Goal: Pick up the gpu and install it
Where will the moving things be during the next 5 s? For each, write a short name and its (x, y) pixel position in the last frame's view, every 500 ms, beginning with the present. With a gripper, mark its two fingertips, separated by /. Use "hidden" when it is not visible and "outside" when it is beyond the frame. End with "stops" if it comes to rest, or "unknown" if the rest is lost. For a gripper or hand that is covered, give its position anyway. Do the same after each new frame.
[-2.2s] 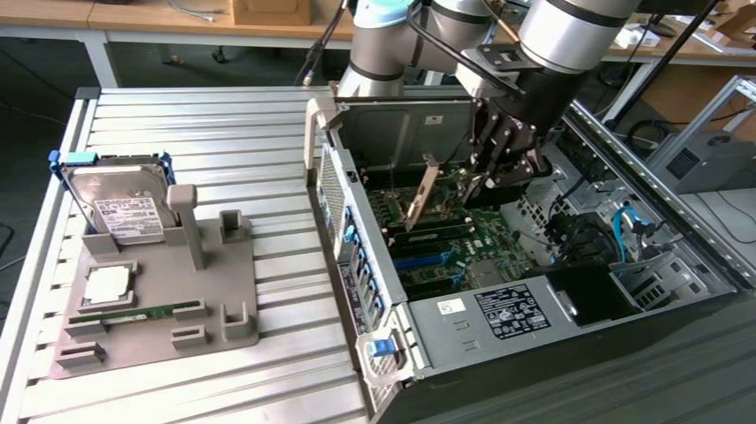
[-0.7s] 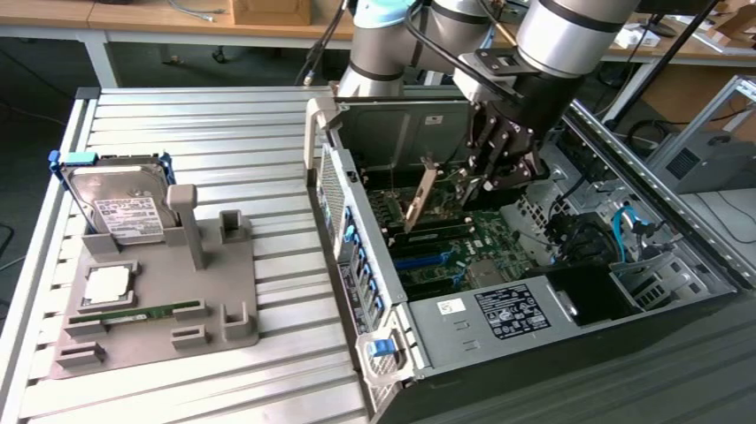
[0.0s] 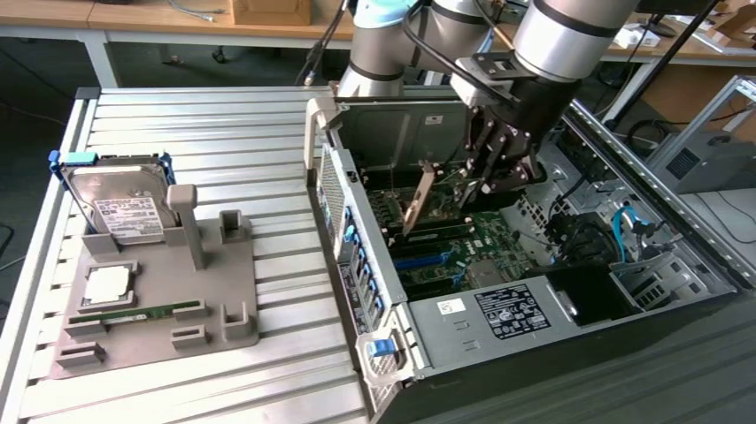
graphics card with metal bracket: (471, 194) (471, 196) (470, 198) (468, 200) (467, 201) (465, 204) (464, 207) (463, 208) stops
black robot gripper: (459, 206)/(458, 199) (459, 208)/(458, 201) (458, 209)/(457, 202) (456, 210)/(455, 203) (455, 212)/(454, 205) (454, 214)/(453, 207) (453, 216)/(452, 209) (453, 218)/(452, 211) stops

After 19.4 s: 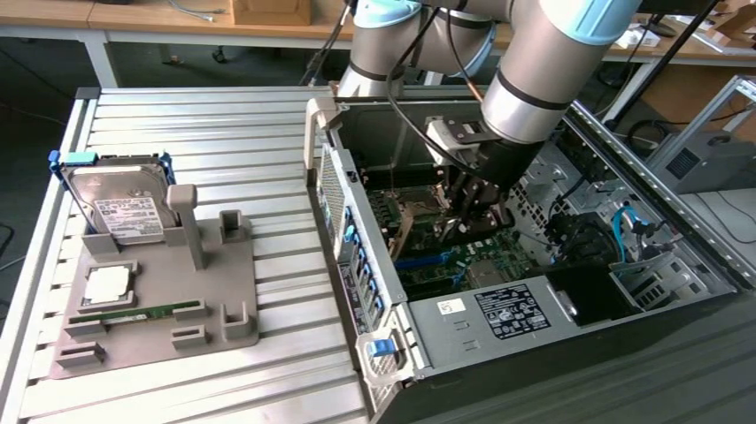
graphics card with metal bracket: (446, 236) (444, 236) (441, 237) (438, 237) (436, 238) (433, 238) (429, 239) (425, 240) (421, 240) stops
black robot gripper: (439, 243)/(438, 236) (437, 243)/(436, 236) (435, 244)/(434, 237) (433, 244)/(432, 237) (431, 245)/(430, 238) (429, 246)/(428, 238) (426, 247)/(424, 239) (421, 247)/(420, 240) (418, 247)/(416, 240) stops

